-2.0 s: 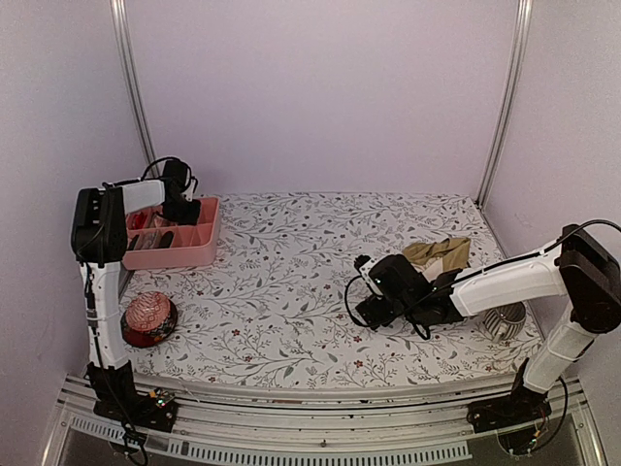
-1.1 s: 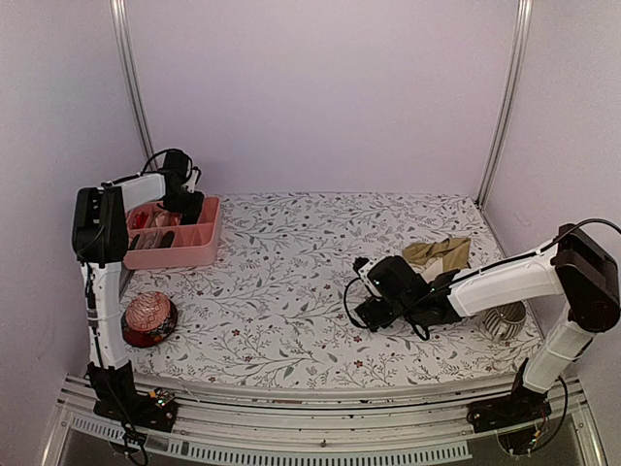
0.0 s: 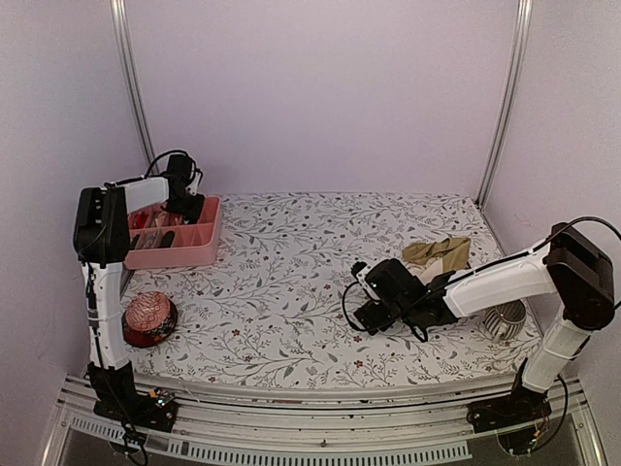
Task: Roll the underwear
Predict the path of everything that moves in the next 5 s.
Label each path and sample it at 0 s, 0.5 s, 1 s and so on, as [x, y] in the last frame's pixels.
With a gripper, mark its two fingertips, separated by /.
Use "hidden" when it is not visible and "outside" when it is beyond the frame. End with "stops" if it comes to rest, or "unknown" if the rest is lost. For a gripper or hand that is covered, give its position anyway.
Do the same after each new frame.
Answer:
olive underwear with cream waistband: [439, 264] [439, 264] [439, 264] [439, 264] [439, 264] [439, 264] [439, 265] [425, 275] [403, 286] [340, 289] [323, 303]
robot's left gripper: [184, 208]/[198, 212] [182, 174]/[211, 183] [223, 213]/[245, 236] [242, 250]/[256, 277] [245, 248]/[258, 276] [246, 250]/[259, 278] [247, 250]/[260, 277] [247, 250]/[260, 277] [248, 250]/[259, 279] [257, 258]/[262, 297] [262, 265]/[265, 301]
robot's right gripper: [361, 313]/[390, 287] [375, 296]/[407, 278] [416, 250]/[452, 243] [419, 261]/[452, 251] [394, 286]/[424, 266] [419, 294]/[443, 277] [425, 286]/[451, 269] [434, 285]/[436, 285] [375, 261]/[375, 261] [334, 252]/[334, 252] [293, 289]/[293, 289]

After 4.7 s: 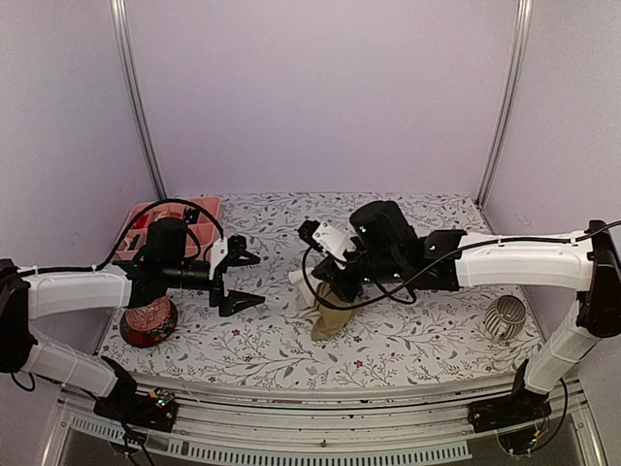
olive underwear with cream waistband: [328, 300] [318, 307] [318, 309] [316, 313] [315, 315] [314, 316] [314, 317] [313, 316] [305, 305] [296, 294] [320, 257]
robot's left gripper: [260, 262]/[264, 300] [267, 273]/[268, 308] [272, 285]/[273, 306] [274, 293]/[274, 294] [269, 286]/[269, 286] [269, 285]/[269, 285] [269, 286]/[269, 286] [268, 285]/[268, 285] [240, 210]/[240, 210] [237, 236]/[237, 236] [266, 223]/[266, 223]
robot's right gripper: [313, 274]/[313, 274] [287, 285]/[288, 285] [285, 288]/[285, 287] [281, 296]/[282, 294] [309, 320]/[324, 298] [304, 362]/[319, 339] [293, 338]/[308, 318] [293, 333]/[294, 332] [317, 226]/[317, 225] [334, 253]/[334, 253] [355, 212]/[355, 212]

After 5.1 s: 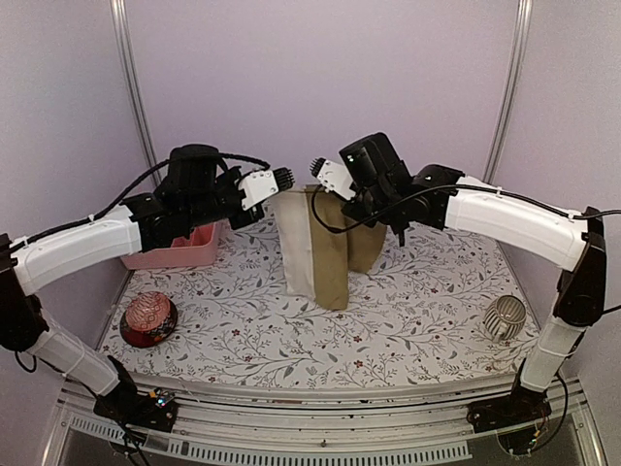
olive underwear with cream waistband: [328, 242] [322, 288] [306, 334] [306, 334] [306, 332] [313, 318] [318, 299] [316, 297] stops
robot's left gripper: [270, 190]/[270, 190] [259, 279]/[259, 279] [239, 311]/[230, 355] [272, 248]/[272, 281] [285, 263]/[286, 288] [284, 255]/[289, 281] [264, 235]/[275, 262] [270, 217]/[281, 243] [273, 240]/[280, 260] stops
robot's right gripper: [358, 189]/[358, 189] [347, 293]/[347, 291] [346, 362]/[356, 319] [350, 294]/[374, 271] [348, 309]/[367, 293] [347, 276]/[360, 265] [349, 261]/[364, 247] [325, 246]/[346, 225] [326, 250]/[344, 235] [324, 254]/[338, 242] [330, 249]/[331, 248]

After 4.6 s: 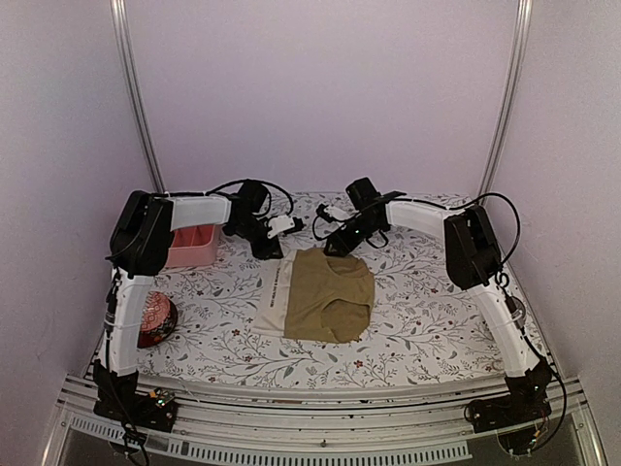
olive underwear with cream waistband: [314, 296] [314, 296] [314, 295] [314, 295] [313, 293] [307, 290] [301, 285] [299, 290] [297, 293] [296, 297] [295, 301]
robot's left gripper: [277, 246]/[280, 257] [271, 241]/[276, 255] [271, 242]/[275, 253] [275, 243]/[278, 254] [279, 252]/[279, 252] [272, 222]/[272, 222] [256, 252]/[256, 252] [250, 271]/[250, 271] [254, 293]/[254, 293] [251, 298]/[251, 298] [250, 308]/[249, 309]
robot's right gripper: [325, 253]/[335, 244] [330, 248]/[330, 248] [329, 246]/[329, 246] [326, 247]/[326, 247] [328, 247]/[328, 247] [322, 218]/[322, 218] [315, 259]/[315, 259] [308, 280]/[308, 280] [314, 295]/[314, 295] [313, 311]/[313, 311] [313, 319]/[313, 319]

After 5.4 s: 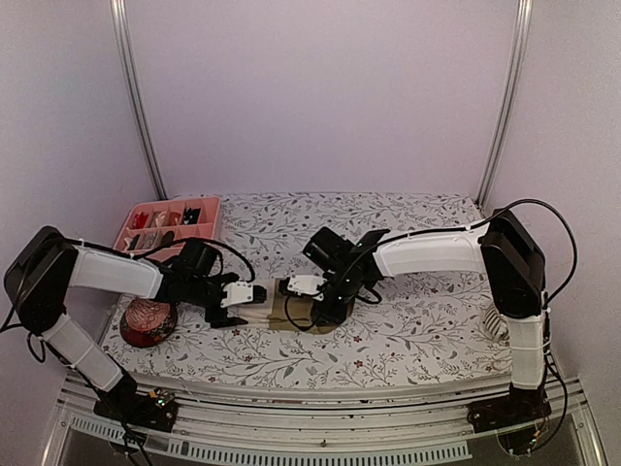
robot's left gripper: [246, 294]/[246, 323] [247, 289]/[247, 327] [244, 290]/[245, 328] [247, 290]/[248, 325] [255, 292]/[256, 326] [259, 295]/[259, 330] [259, 296]/[258, 331] [252, 296]/[249, 332] [250, 296]/[247, 325] [250, 307]/[247, 328] [250, 318]/[249, 322]
robot's right gripper: [315, 324]/[318, 309] [309, 341]/[312, 320] [323, 353]/[328, 331] [313, 359]/[319, 332] [313, 362]/[321, 336] [305, 359]/[313, 333] [315, 371]/[319, 346] [318, 370]/[320, 349] [303, 333]/[309, 314] [295, 329]/[300, 315] [300, 337]/[305, 324]

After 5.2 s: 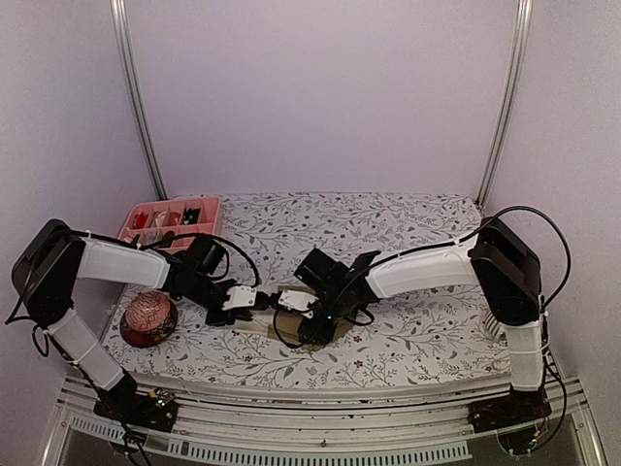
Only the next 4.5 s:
robot's right gripper: [301, 343]/[306, 328] [305, 341]/[308, 333] [302, 331]/[304, 327] [303, 336]/[306, 327] [306, 342]/[309, 332] [303, 348]/[308, 332] [309, 349]/[313, 335] [310, 343]/[311, 341] [306, 343]/[309, 334] [306, 339]/[306, 339]

